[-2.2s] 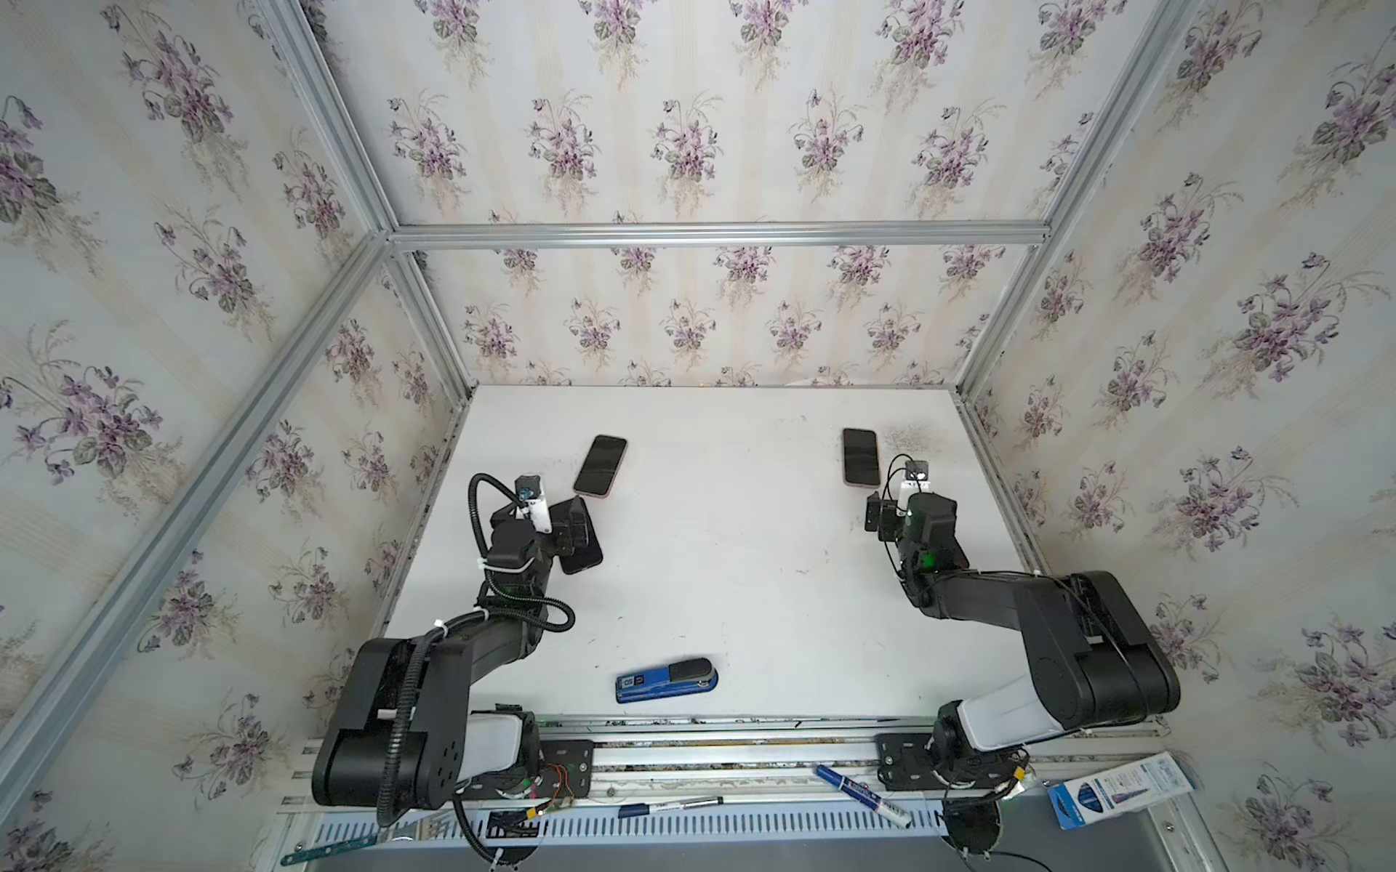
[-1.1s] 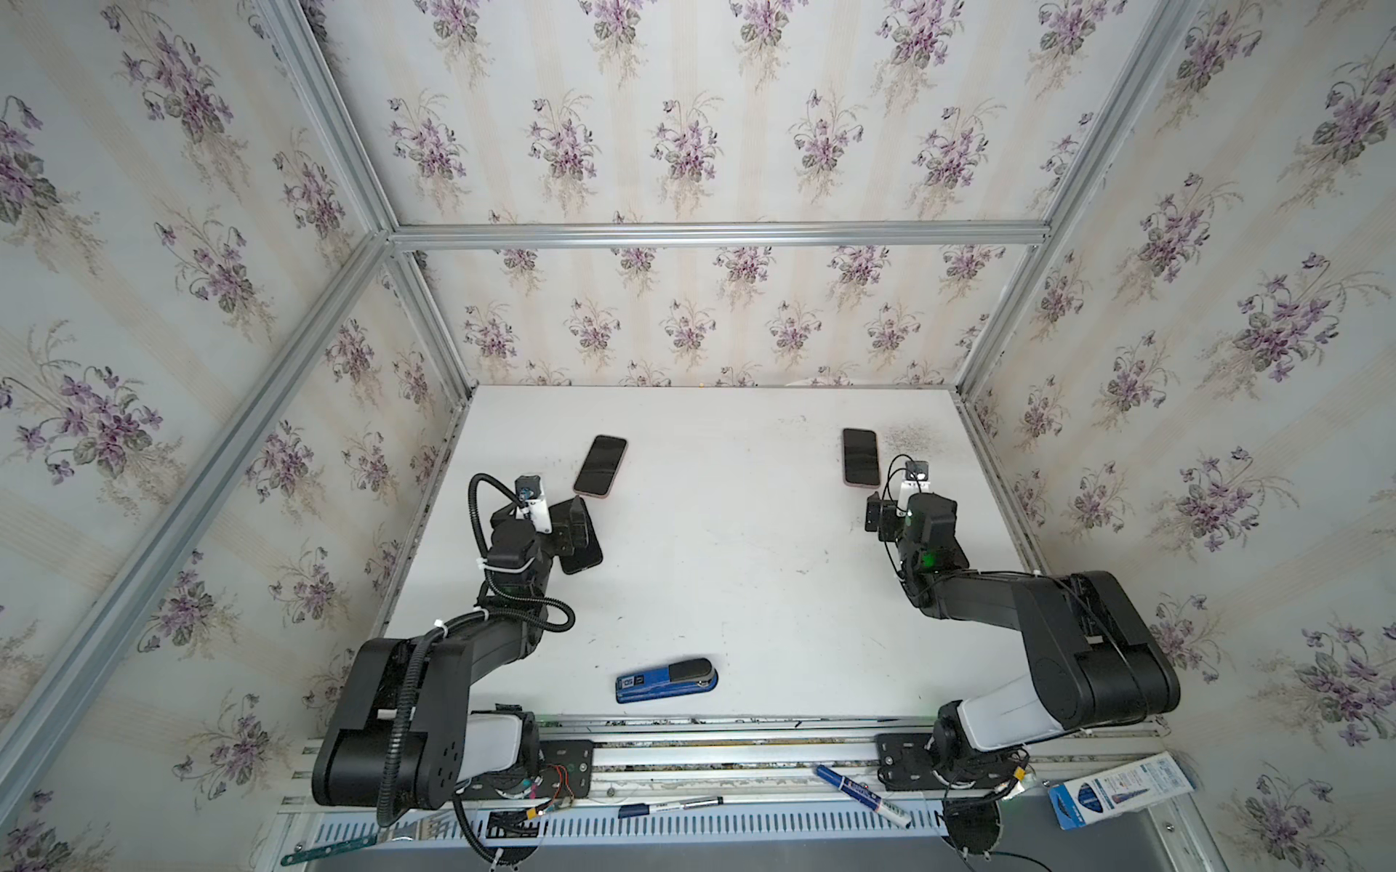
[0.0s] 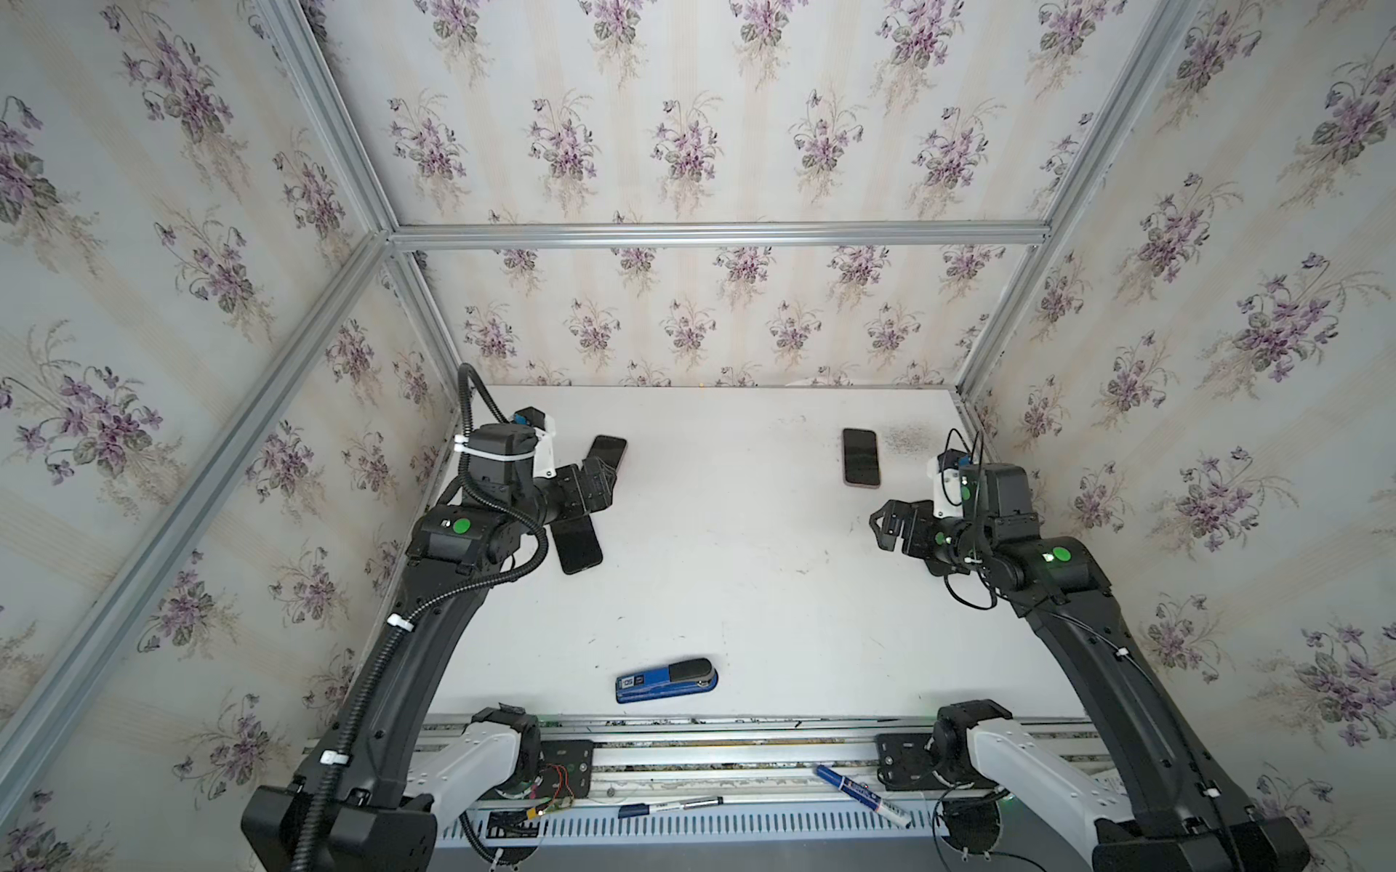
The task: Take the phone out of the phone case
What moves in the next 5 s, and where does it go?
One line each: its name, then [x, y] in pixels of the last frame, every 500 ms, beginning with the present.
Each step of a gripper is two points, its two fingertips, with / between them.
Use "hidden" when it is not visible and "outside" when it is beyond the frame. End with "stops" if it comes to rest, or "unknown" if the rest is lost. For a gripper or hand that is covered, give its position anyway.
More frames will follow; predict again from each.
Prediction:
robot's left gripper: [560, 490]/[614, 476] [553, 546]/[610, 529] [545, 521]/[597, 506] [545, 527]/[595, 512] [545, 536]/[594, 519] [548, 536]/[594, 519] [555, 533]/[587, 521] [547, 531]/[594, 511] [553, 533]/[593, 514] stops
robot's right gripper: [872, 519]/[926, 532] [866, 551]/[919, 570] [811, 567]/[862, 579] [755, 551]/[806, 554] [737, 547]/[787, 548] [734, 547]/[784, 547] [730, 542]/[779, 542] [730, 542]/[779, 542] [725, 538]/[774, 538] [718, 533]/[765, 530] [715, 533]/[762, 529]

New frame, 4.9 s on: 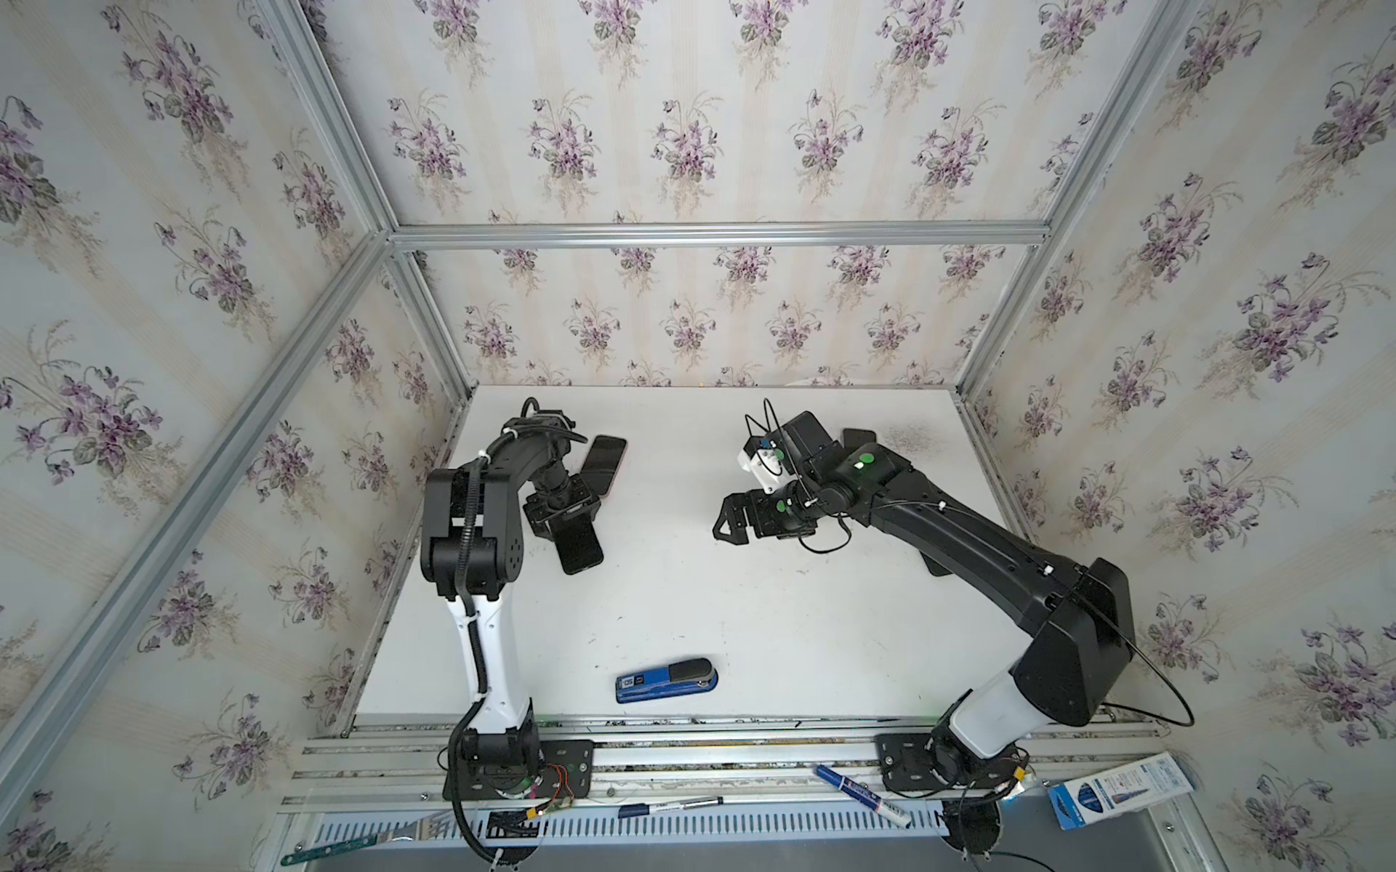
black smartphone: [574, 536] [581, 533] [589, 530] [629, 520] [662, 514] [695, 488] [737, 447] [779, 407] [781, 386] [762, 395] [757, 405]
black phone case: [574, 536] [581, 533] [589, 530] [629, 520] [662, 514] [695, 488] [737, 447] [779, 407] [781, 386] [762, 395] [757, 405]
robot's left gripper: [556, 539]/[593, 520] [558, 547]/[594, 529] [571, 526]/[606, 507] [613, 514]/[648, 497] [646, 505]/[682, 488] [653, 499]/[688, 483] [660, 433]/[703, 413] [675, 364]/[712, 360] [684, 362]/[715, 376] [690, 378]/[714, 401] [710, 380]/[729, 406]
robot's right gripper: [715, 533]/[762, 528] [708, 530]/[754, 528] [693, 533]/[735, 536] [665, 524]/[699, 532] [665, 526]/[683, 532] [671, 528]/[674, 529] [703, 512]/[707, 513] [798, 448]/[802, 448] [779, 423]/[782, 420] [762, 435]/[763, 432] [758, 443]/[759, 440]

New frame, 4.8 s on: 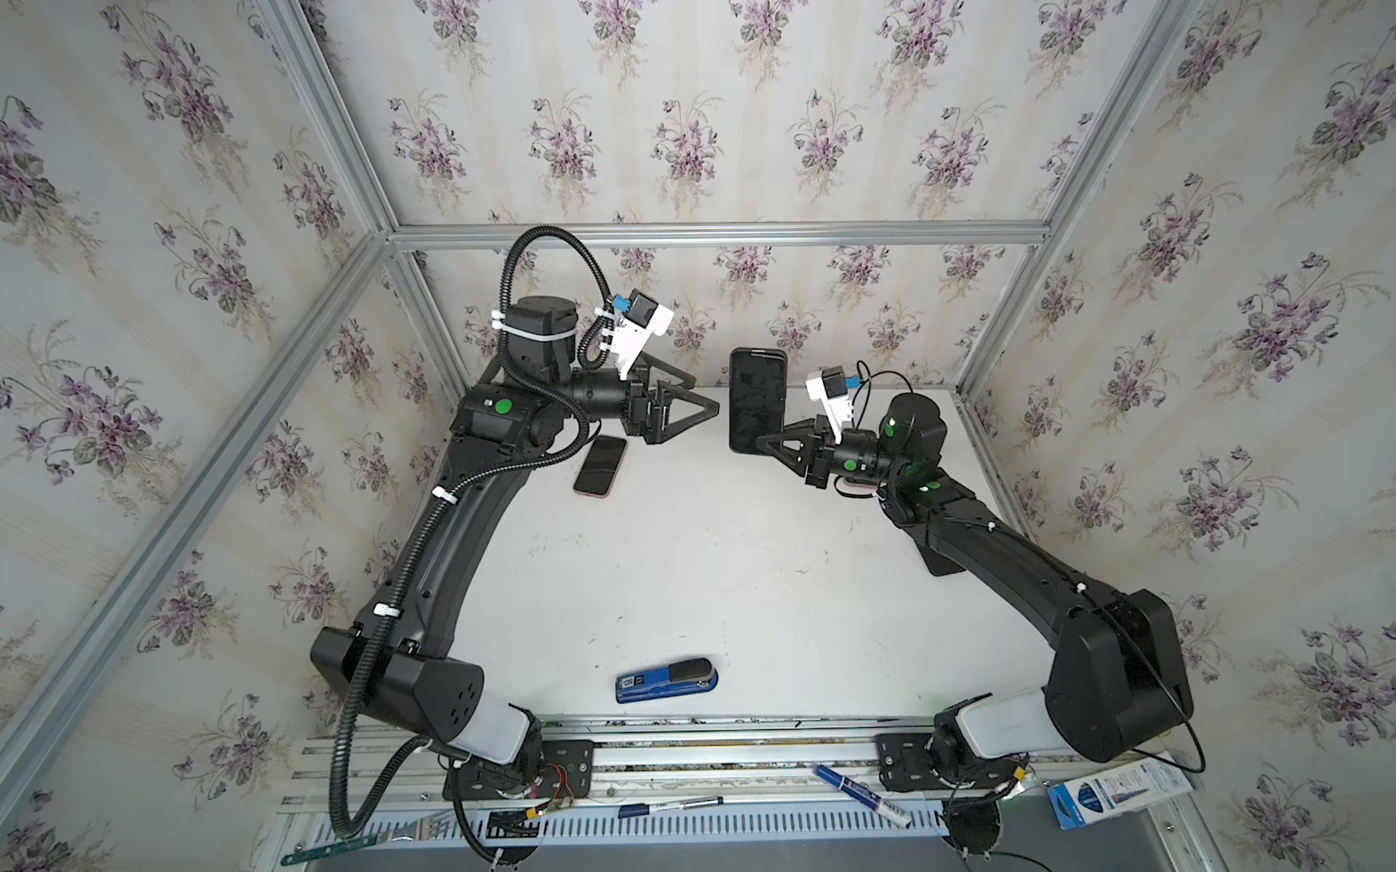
black smartphone: [757, 401] [757, 410] [757, 419] [756, 414] [751, 368] [746, 323] stops
black phone case: [757, 401] [757, 410] [757, 419] [756, 414] [751, 368] [746, 323] stops
robot's left gripper: [695, 381]/[717, 407] [724, 374]/[741, 398] [741, 383]/[746, 391] [748, 389]/[749, 391] [719, 319]/[722, 318] [712, 299]/[714, 296] [695, 321]/[696, 316] [695, 326]/[696, 321] [695, 320]/[696, 316] [705, 332]/[706, 328] [705, 313]/[706, 307]
robot's right gripper: [758, 440]/[759, 437] [758, 450]/[759, 446] [757, 457]/[758, 453] [758, 462]/[758, 458] [809, 405]/[827, 400] [811, 413]/[824, 431] [766, 377]/[767, 392] [756, 375]/[755, 382] [755, 378]/[755, 380] [752, 407]/[753, 406] [755, 429]/[764, 423]

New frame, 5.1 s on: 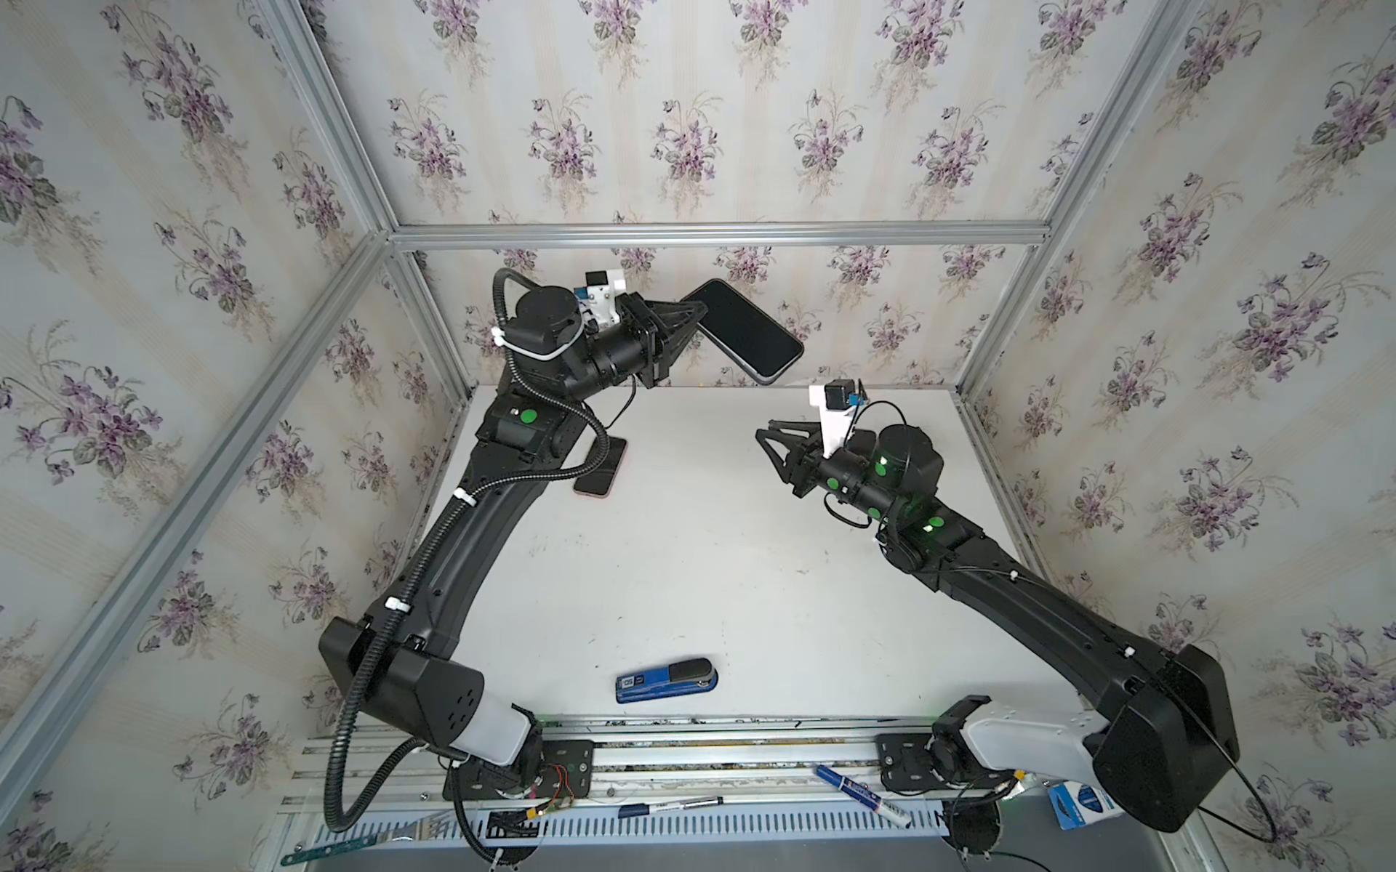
black smartphone: [744, 331] [731, 338] [726, 356] [724, 372] [723, 378] [725, 379] [730, 383] [737, 390] stops
black phone case: [744, 331] [731, 338] [726, 356] [724, 372] [723, 378] [725, 379] [730, 383] [737, 390] stops
robot's left gripper: [702, 311]/[702, 306] [692, 294]/[694, 291] [702, 321]/[704, 323] [704, 337]/[705, 339] [705, 338]/[706, 341] [708, 339]/[709, 341] [716, 345]/[717, 348] [739, 352]/[740, 355] [752, 355]/[753, 358] stops
robot's right gripper: [758, 432]/[772, 424] [811, 385]/[827, 388] [801, 403]/[805, 395] [773, 417]/[772, 407] [763, 423]/[761, 414] [755, 430]/[753, 425] [755, 440]/[754, 437] [747, 451]/[746, 446] [740, 456]/[738, 449] [741, 465]/[737, 446] [742, 471]/[740, 442]

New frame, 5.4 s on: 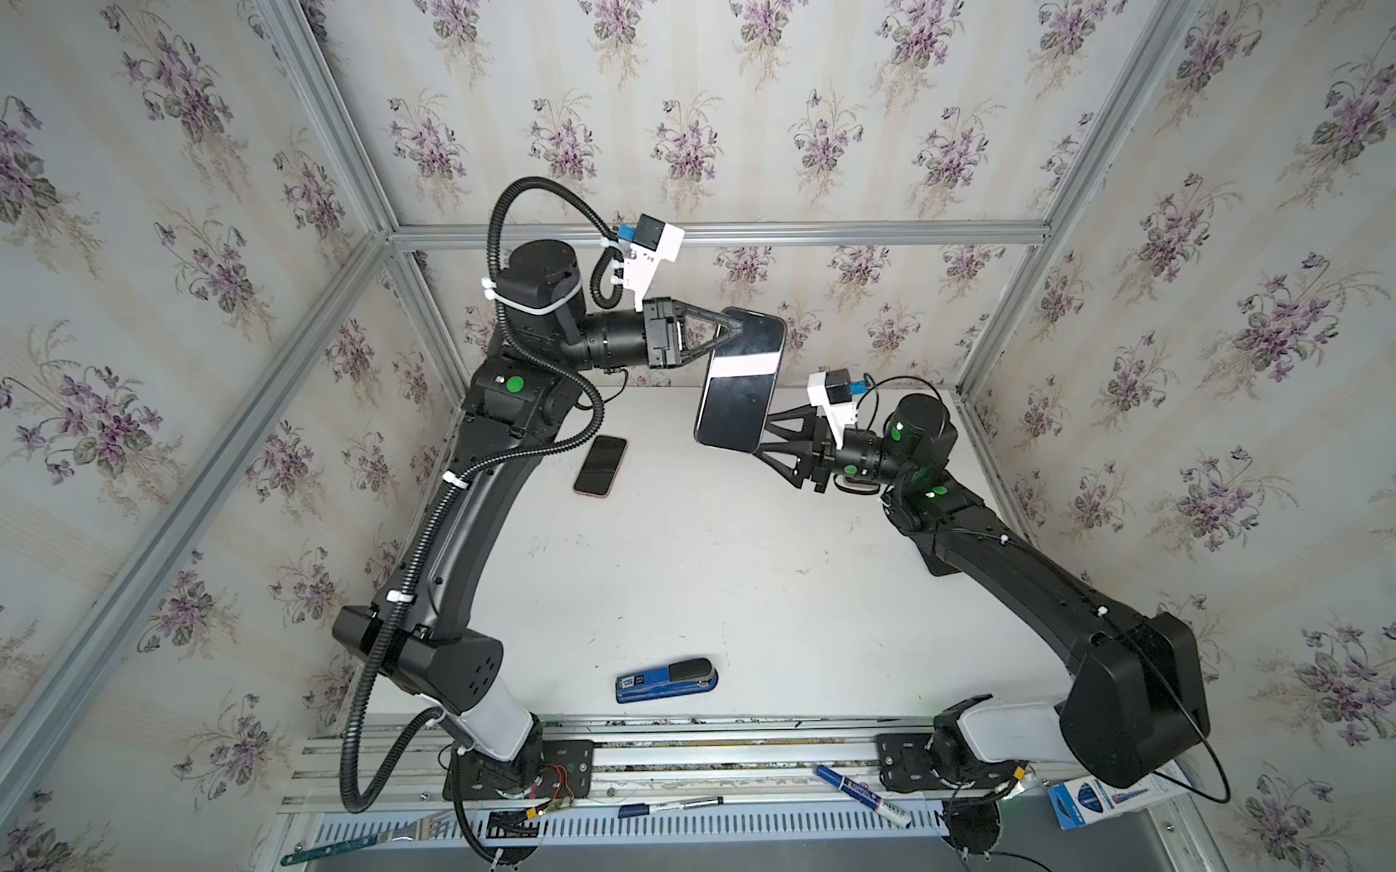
black smartphone: [739, 379] [724, 362] [722, 353] [722, 353] [720, 358] [720, 355] [724, 374] [731, 421] [746, 498] [758, 536] [759, 546]
black phone case: [739, 379] [724, 362] [722, 353] [722, 353] [720, 358] [720, 355] [724, 374] [731, 421] [746, 498] [758, 538] [759, 548]
robot's left gripper: [738, 326]/[739, 325] [703, 316]/[704, 312] [700, 313]/[700, 308] [699, 313]/[699, 309] [699, 318]/[699, 313] [698, 317]/[699, 312] [700, 325]/[701, 321] [710, 386]/[711, 382] [715, 468]/[729, 445] [712, 480]/[734, 454] [725, 505]/[764, 517]
robot's right gripper: [753, 447]/[760, 421] [766, 409]/[769, 411] [753, 413]/[752, 419] [742, 422]/[738, 427] [737, 418]/[734, 423] [735, 413]/[733, 419] [744, 402]/[742, 405] [751, 452]/[751, 454] [763, 518]/[764, 520] [771, 547]/[771, 549] [772, 554]/[773, 556]

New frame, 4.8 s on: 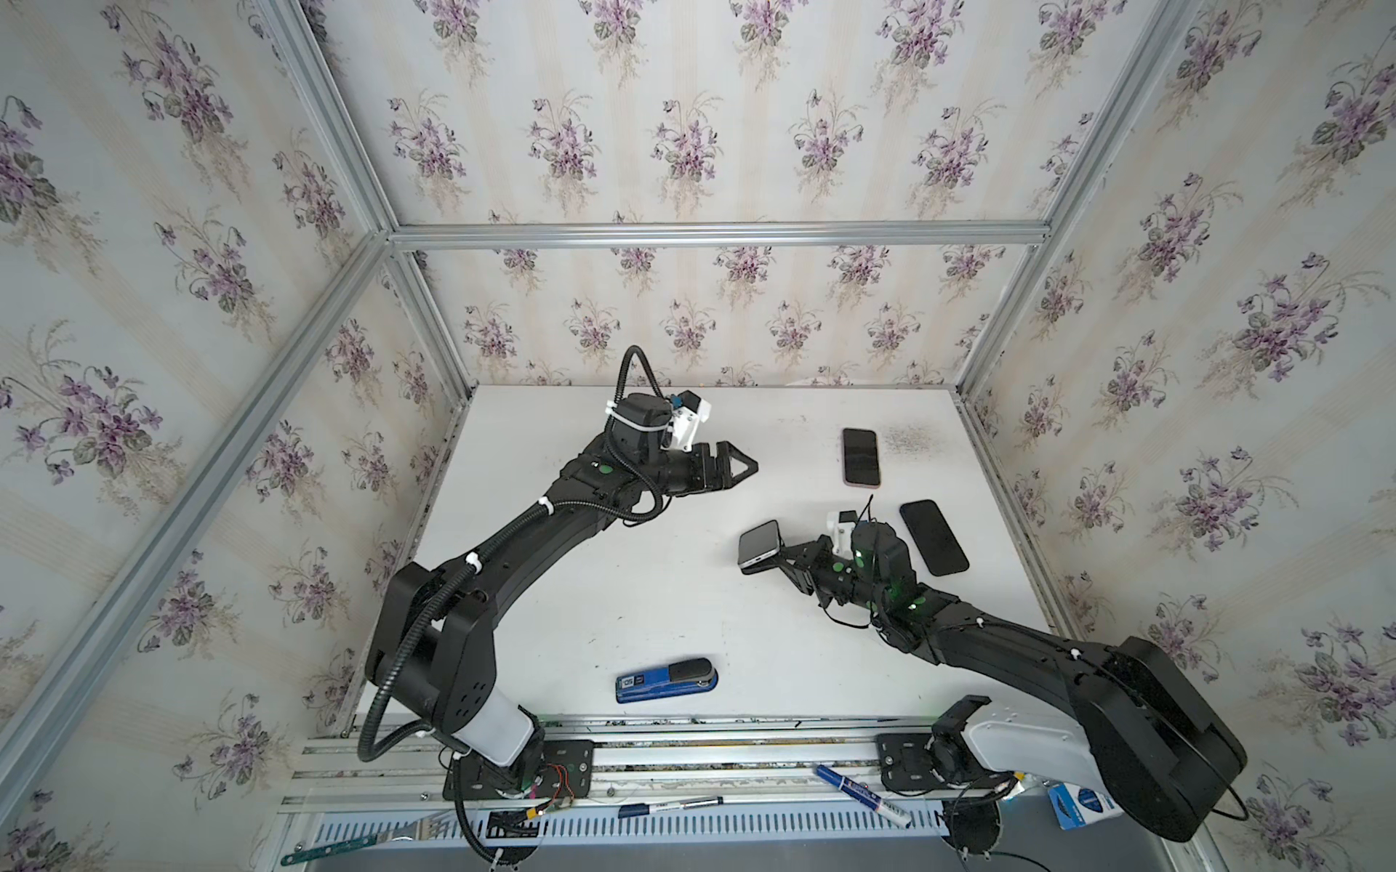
black phone case: [759, 547] [762, 549] [768, 549] [768, 549] [769, 546] [770, 544] [771, 538] [778, 542] [787, 549] stops
robot's left gripper: [722, 476]/[757, 469] [731, 536]/[767, 562] [740, 536]/[774, 563] [748, 535]/[779, 560] [751, 535]/[771, 553] [752, 537]/[761, 546] [750, 523]/[754, 526] [729, 498]/[732, 502] [721, 527]/[723, 531] [728, 546]/[733, 560] [719, 522]/[741, 561]
robot's right gripper: [772, 553]/[773, 555] [773, 555]/[774, 557] [779, 550]/[780, 553] [778, 551]/[779, 553] [778, 551]/[779, 554] [780, 548]/[780, 551] [782, 545]/[783, 547] [794, 564]/[795, 566] [800, 564]/[801, 567] [792, 555]/[792, 558] [789, 558]/[790, 560]

